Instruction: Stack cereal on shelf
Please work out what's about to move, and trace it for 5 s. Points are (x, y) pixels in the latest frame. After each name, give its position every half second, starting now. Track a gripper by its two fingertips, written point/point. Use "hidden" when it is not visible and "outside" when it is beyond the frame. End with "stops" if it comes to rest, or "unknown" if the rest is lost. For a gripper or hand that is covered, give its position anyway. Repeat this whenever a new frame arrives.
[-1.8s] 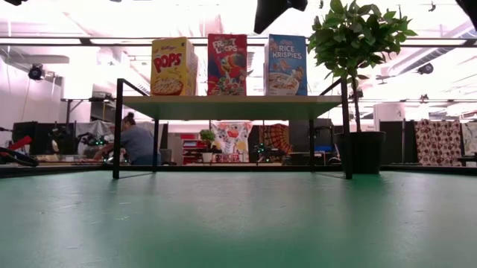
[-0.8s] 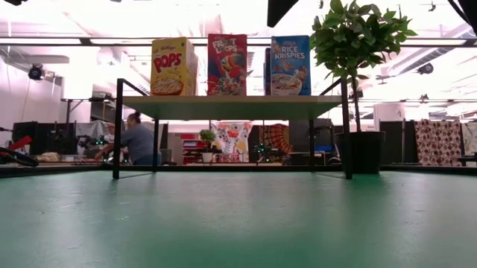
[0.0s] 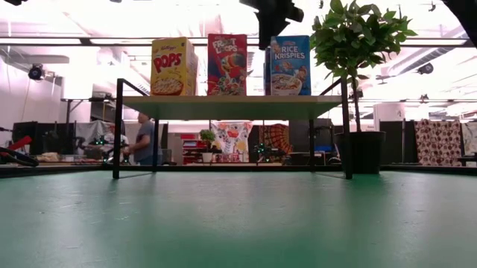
robot's right gripper: (261, 49)/(261, 49) (262, 53)/(262, 53) (263, 53)/(263, 53) (263, 50)/(263, 50) (258, 50)/(258, 50) (254, 55)/(254, 55) (257, 61)/(257, 61) (261, 63)/(261, 63) (262, 63)/(262, 63) (263, 63)/(263, 63) (260, 38)/(260, 38)

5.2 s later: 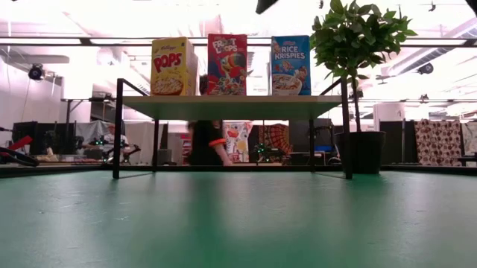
robot's left gripper: outside outside (164, 5)/(164, 5) (159, 31)/(159, 32) (157, 32)/(157, 33) (150, 41)/(150, 41) (150, 49)/(150, 49) (151, 49)/(151, 49) (151, 48)/(151, 48) (146, 44)/(146, 44) (148, 35)/(148, 35)
robot's right gripper: (257, 17)/(257, 17) (264, 3)/(264, 3) (288, 5)/(288, 5) outside (289, 8)/(289, 8) (283, 13)/(283, 13) (284, 15)/(284, 15) stops

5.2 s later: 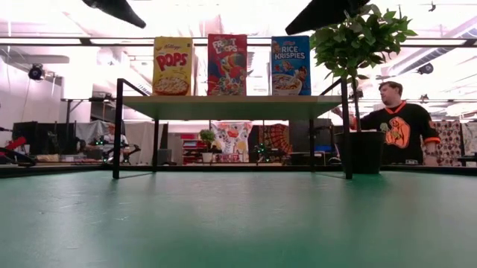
robot's left gripper: (144, 26)/(144, 26) (120, 21)/(120, 21) (110, 46)/(110, 46) (102, 46)/(102, 46) (104, 37)/(104, 37) (120, 71)/(120, 71) (118, 66)/(118, 66) stops
robot's right gripper: (286, 29)/(286, 29) (306, 28)/(306, 28) (339, 29)/(339, 29) (364, 41)/(364, 41) stops

